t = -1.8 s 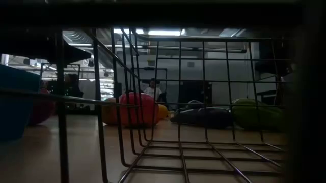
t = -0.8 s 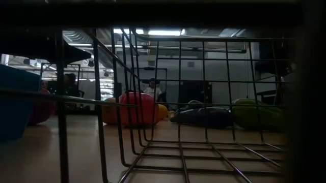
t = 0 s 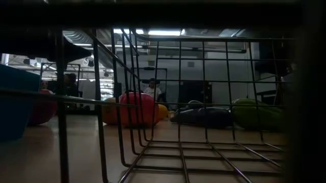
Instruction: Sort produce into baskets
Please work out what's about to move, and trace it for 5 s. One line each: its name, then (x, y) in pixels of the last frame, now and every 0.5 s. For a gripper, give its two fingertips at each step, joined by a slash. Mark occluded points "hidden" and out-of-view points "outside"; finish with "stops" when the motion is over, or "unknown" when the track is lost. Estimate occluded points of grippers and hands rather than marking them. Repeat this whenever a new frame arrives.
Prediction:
robot's left gripper: (91, 54)/(91, 54) (92, 54)/(91, 49) (92, 58)/(90, 42) (93, 39)/(88, 22) (84, 39)/(83, 19) (38, 43)/(55, 22) (25, 63)/(48, 51) (35, 76)/(55, 69) (31, 89)/(46, 82) (35, 93)/(42, 88) (36, 100)/(41, 98)

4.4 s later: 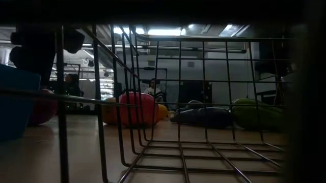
dark red round fruit: (39, 107) (39, 107) (39, 107) (39, 107) (35, 68) hidden hidden hidden hidden hidden hidden
robot's left gripper: (36, 91)/(43, 84) (36, 100)/(41, 97) (38, 100)/(43, 99) (39, 100)/(43, 98) (42, 68)/(41, 54) outside outside outside outside outside (99, 46)/(121, 3)

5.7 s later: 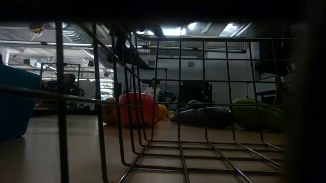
bright red apple: (139, 110) (139, 110) (139, 110) (139, 110) (138, 110) (126, 101) (93, 65) (60, 29) hidden hidden hidden
robot's left gripper: (148, 67)/(163, 39) (148, 80)/(149, 69) (143, 98)/(137, 91) (140, 108)/(135, 103) (138, 108)/(133, 104) (136, 98)/(130, 92) (124, 74)/(116, 63) (77, 31)/outside outside outside outside

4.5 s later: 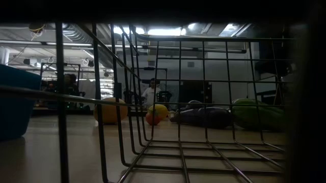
orange: (111, 111) (111, 111) (111, 111) (111, 111) (111, 111) (111, 111) (111, 111) (111, 111) (108, 96) (36, 38) hidden
robot's left gripper: outside outside outside (126, 29)/outside (133, 63)/(155, 52) (110, 87)/(129, 83) (102, 109)/(121, 106) (104, 114)/(116, 113) (101, 98)/(110, 93) (19, 46)/(19, 16) outside
robot's right gripper: (266, 56)/(256, 67) (266, 56)/(256, 67) (266, 56)/(256, 67) (266, 56)/(256, 67) (266, 56)/(256, 67) (265, 56)/(256, 67) (265, 53)/(257, 69) (261, 35)/(253, 55) stops

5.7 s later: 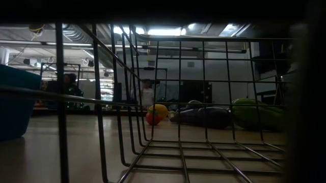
green bell pepper: (259, 115) (259, 115) (259, 115) (259, 115) (259, 115) (259, 115) (259, 115) (257, 109) (250, 71) (251, 21) hidden
robot's left gripper: outside outside (13, 32)/outside (75, 53)/(87, 25) (95, 60)/(106, 37) (101, 58)/(112, 34) (102, 58)/(112, 34) (118, 53)/(129, 28) (138, 44)/(152, 16) (141, 56)/(156, 36) (143, 67)/(159, 51)
robot's right gripper: (260, 37)/(253, 57) (259, 44)/(252, 62) (261, 57)/(255, 77) (265, 73)/(259, 94) (269, 88)/(260, 104) (274, 110)/(262, 119) (266, 121)/(259, 125) (270, 115)/(264, 120) (264, 71)/(257, 80) (273, 7)/(257, 30) outside

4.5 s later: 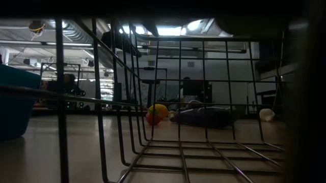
green bell pepper: (251, 21) hidden hidden hidden (293, 99) (281, 113) stops
small red strawberry: (153, 118) (153, 118) (153, 118) (153, 118) (153, 118) (153, 118) (153, 118) (152, 118) (151, 116) (137, 98) (97, 54)
robot's left gripper: (141, 56)/(156, 36) (143, 67)/(159, 51) (146, 71)/(162, 55) (147, 70)/(163, 55) (147, 72)/(163, 58) (146, 92)/(163, 86) (145, 109)/(162, 108) (146, 116)/(160, 116) (150, 119)/(157, 119) (145, 104)/(151, 101) (76, 49)/(76, 36)
robot's right gripper: (273, 7)/(257, 30) outside outside outside outside outside outside outside (231, 4)/(221, 22) (217, 19)/(214, 32) (216, 20)/(214, 33)

